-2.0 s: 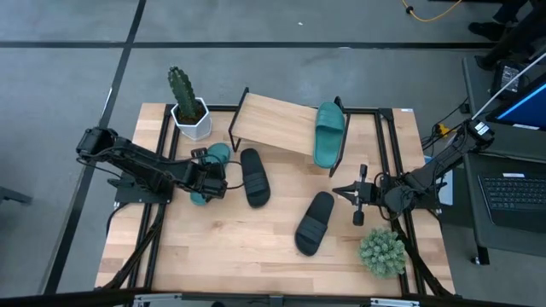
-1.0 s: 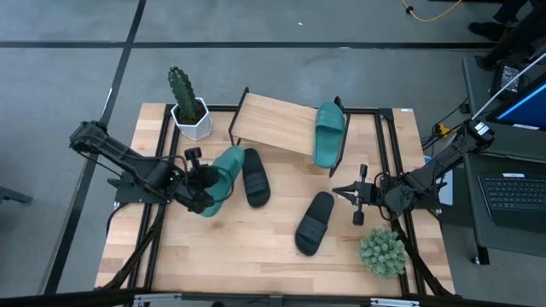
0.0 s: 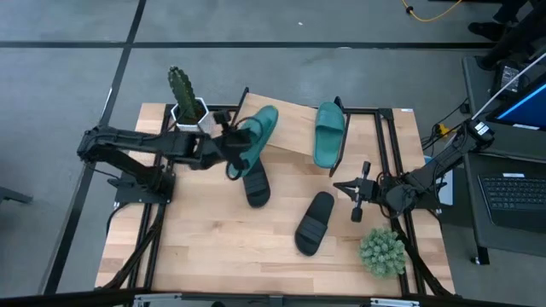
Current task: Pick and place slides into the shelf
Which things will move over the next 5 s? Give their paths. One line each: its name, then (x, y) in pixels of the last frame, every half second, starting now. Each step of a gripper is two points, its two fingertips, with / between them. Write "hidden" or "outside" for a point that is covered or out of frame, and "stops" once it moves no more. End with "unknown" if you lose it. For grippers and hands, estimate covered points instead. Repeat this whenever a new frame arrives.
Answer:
teal slide sandal: (253, 142) (278, 132) (289, 123) (292, 121) (294, 125) (296, 127) (298, 128) stops
robot's left gripper: (250, 128)/(250, 128) (277, 119)/(277, 119) (290, 113)/(290, 113) (288, 109)/(288, 109) (294, 116)/(294, 116) (297, 117)/(297, 117) (298, 114)/(299, 117) (296, 111)/(299, 117) (296, 111)/(297, 117) (285, 116)/(285, 116) (284, 115)/(284, 115)

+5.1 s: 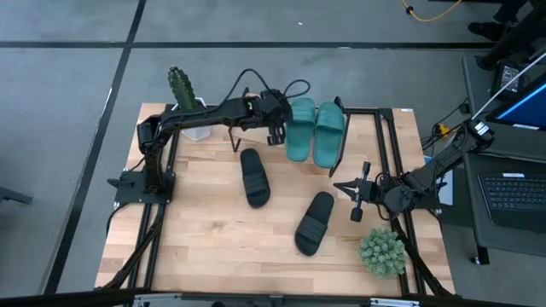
robot's left gripper: (283, 118)/(283, 118) (284, 123)/(284, 123) (290, 122)/(290, 122) (289, 120)/(289, 120) (281, 114)/(281, 114) (266, 116)/(266, 116) (249, 153)/(249, 153) (235, 180)/(235, 180) (234, 190)/(234, 190) stops
robot's right gripper: (334, 185)/(334, 185) (334, 185)/(334, 185) (334, 185)/(334, 184) (334, 185)/(334, 185) (334, 185)/(334, 185) (334, 185)/(334, 185) (334, 185)/(334, 185) (331, 193)/(331, 192) (325, 198)/(326, 197) stops

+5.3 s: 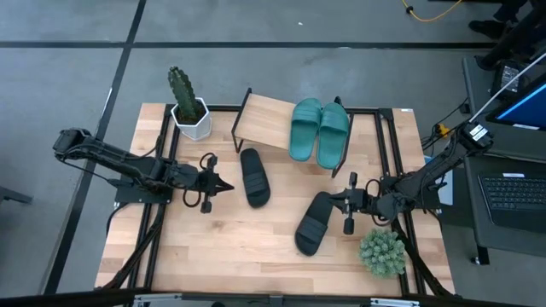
robot's left gripper: (235, 189)/(235, 189) (239, 187)/(239, 187) (244, 198)/(244, 198) (253, 207)/(253, 207) (251, 207)/(251, 207) (249, 206)/(249, 206) (257, 204)/(257, 204) (259, 200)/(261, 205) (261, 199)/(264, 206) (256, 198)/(258, 204) (258, 192)/(259, 197)

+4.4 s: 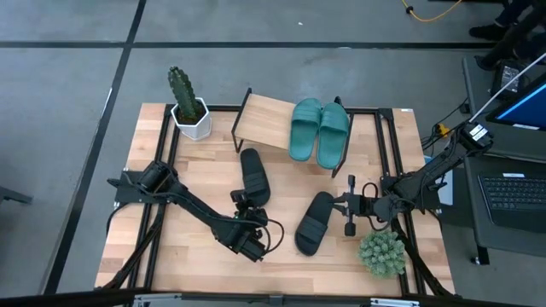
robot's left gripper: (257, 199)/(259, 205) (258, 192)/(259, 198) (259, 191)/(260, 197) (260, 192)/(262, 197) (260, 188)/(261, 194) (259, 186)/(260, 191) (259, 187)/(260, 189) (258, 189)/(259, 191) (258, 189)/(260, 195) (257, 188)/(259, 194) (257, 184)/(259, 190)

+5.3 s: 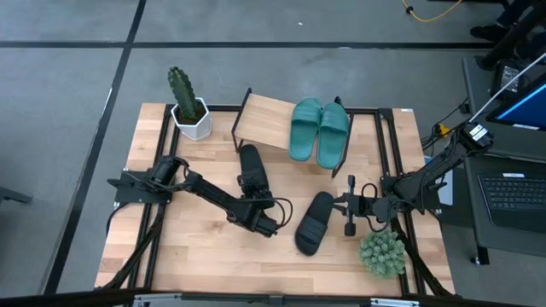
black slide sandal: (253, 174) (253, 174) (253, 174) (253, 174) (253, 176) (254, 183) (257, 201) (256, 208) (257, 202) (262, 184) (264, 156)
robot's left gripper: (257, 183)/(259, 189) (256, 181)/(258, 187) (256, 179)/(258, 185) (257, 180)/(258, 184) (257, 182)/(257, 182) (257, 191)/(257, 191) (255, 202)/(255, 202) (251, 206)/(251, 206) (255, 204)/(255, 204) (255, 191)/(255, 191) (258, 164)/(258, 164)

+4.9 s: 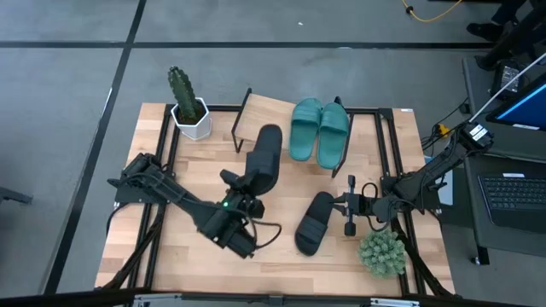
black slide sandal: (264, 160) (263, 141) (262, 136) (256, 125) (247, 123) (240, 136) (246, 135) (254, 132) (263, 128) (269, 124) (272, 124)
robot's left gripper: (258, 169)/(258, 169) (259, 146)/(259, 146) (260, 146)/(260, 146) (256, 135)/(256, 135) (237, 120)/(237, 120) (234, 144)/(234, 144) (232, 149)/(232, 149) (239, 142)/(239, 142) (258, 132)/(258, 132) (268, 126)/(268, 126) (272, 126)/(272, 126)

